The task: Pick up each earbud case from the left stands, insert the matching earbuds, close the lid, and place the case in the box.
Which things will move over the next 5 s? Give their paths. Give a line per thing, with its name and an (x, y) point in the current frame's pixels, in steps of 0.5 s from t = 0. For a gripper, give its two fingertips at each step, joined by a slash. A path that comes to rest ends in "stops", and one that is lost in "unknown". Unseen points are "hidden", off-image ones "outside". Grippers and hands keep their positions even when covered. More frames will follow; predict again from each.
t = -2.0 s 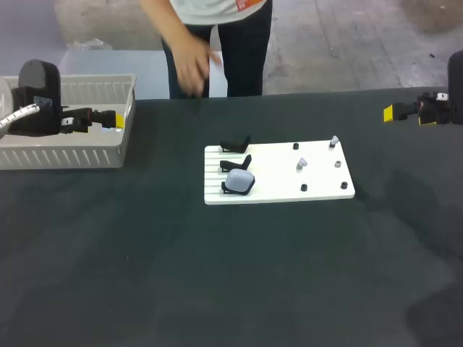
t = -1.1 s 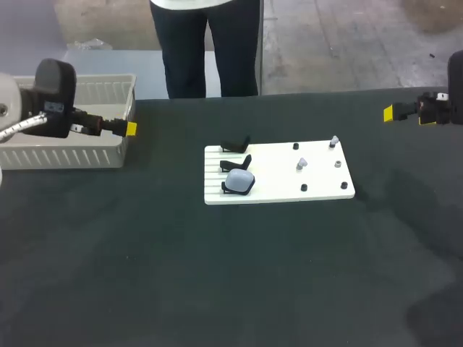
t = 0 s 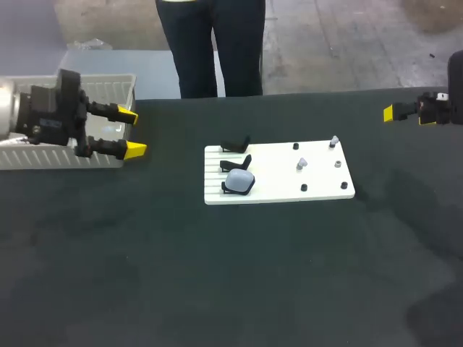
robot's left gripper: (136, 120)/(144, 148) (175, 143)/(181, 178) (182, 142)/(188, 177) (192, 155)/(196, 189) (212, 165)/(217, 198) (229, 167)/(234, 199) (237, 170)/(240, 197) (240, 174)/(242, 195) (241, 178)/(243, 193) (242, 178)/(243, 190) (243, 179)/(243, 189)

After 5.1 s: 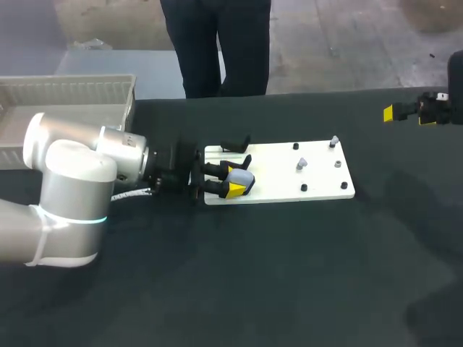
lavender earbud case: (239, 180) (237, 168) (234, 155) (245, 144) (266, 133) (287, 122) (288, 124) (283, 121) (266, 118) (263, 118) (260, 117)
robot's left gripper: (243, 180)/(243, 189) (242, 179)/(243, 187) (237, 161)/(237, 170) (245, 135)/(246, 143) (274, 125)/(276, 134) (290, 123)/(292, 132) (291, 125)/(292, 134) (288, 126)/(289, 135) (269, 119)/(269, 128) stops
robot's right gripper: (387, 118)/(421, 120) (387, 118)/(421, 120) (387, 118)/(421, 120) (369, 126)/(402, 127) (322, 138)/(354, 135) (304, 139)/(335, 134) (300, 132)/(330, 128) (302, 125)/(332, 119) (324, 128)/(358, 120) (340, 134)/(378, 123) (337, 136)/(376, 121)

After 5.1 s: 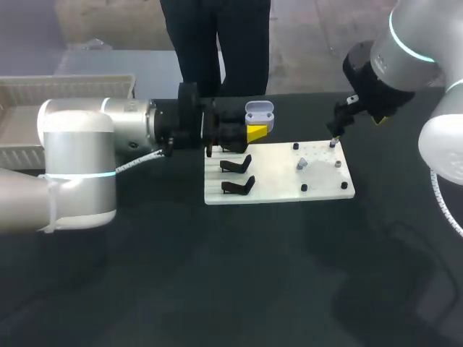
lavender earbud: (334, 141) hidden (334, 141) (334, 141) (334, 141) (334, 141) (334, 141) (334, 139) (335, 136) (333, 124) (330, 108)
robot's right gripper: (337, 137)/(376, 121) (326, 144)/(362, 126) (323, 147)/(358, 130) (326, 148)/(353, 136) (329, 147)/(346, 140) (328, 146)/(344, 140) (330, 146)/(344, 141) (333, 145)/(341, 142) (334, 142)/(340, 140) (331, 128)/(338, 125) (326, 112)/(334, 109)

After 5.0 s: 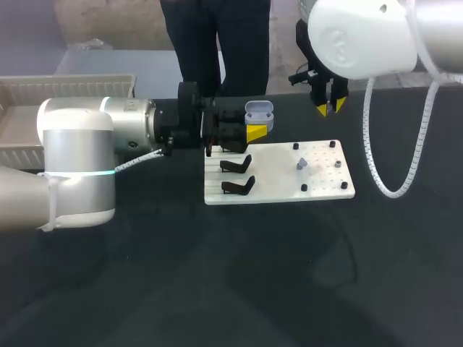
lavender earbud: (330, 108) (331, 109) (320, 106) (305, 107) (283, 102) (266, 101) (261, 105) (261, 106) (261, 107) stops
robot's right gripper: (326, 112)/(334, 109) (327, 113)/(336, 111) (320, 109)/(329, 108) (306, 111)/(315, 114) (282, 105)/(290, 108) (263, 102)/(272, 105) (261, 108)/(269, 110) (260, 107)/(268, 109) (261, 109)/(269, 111) stops

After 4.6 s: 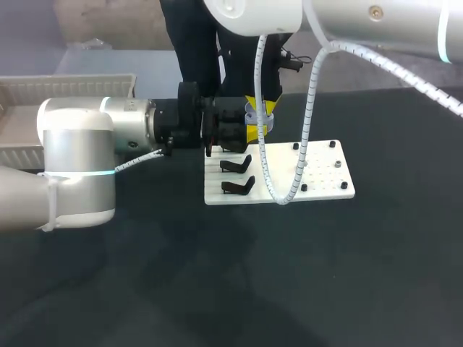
robot's right gripper: (262, 110)/(270, 112) (262, 111)/(270, 113) (262, 115)/(270, 116) (262, 117)/(270, 118) (259, 114)/(272, 118) (253, 105)/(271, 108) (281, 113)/(305, 119) (295, 119)/(329, 129) (290, 118)/(336, 136) (299, 139)/(341, 158) (289, 151)/(330, 169)

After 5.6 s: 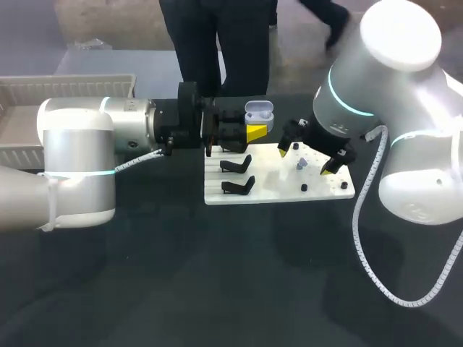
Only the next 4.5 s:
lavender earbud: (302, 163) (302, 163) (302, 163) (302, 163) (302, 163) (302, 163) (302, 163) (302, 162) (307, 152) (309, 139)
robot's right gripper: (286, 156)/(322, 172) (291, 158)/(315, 170) (293, 162)/(311, 171) (295, 163)/(312, 171) (296, 164)/(309, 171) (297, 164)/(308, 169) (299, 165)/(306, 168) (299, 162)/(306, 165) (303, 153)/(311, 156) (306, 141)/(315, 143)

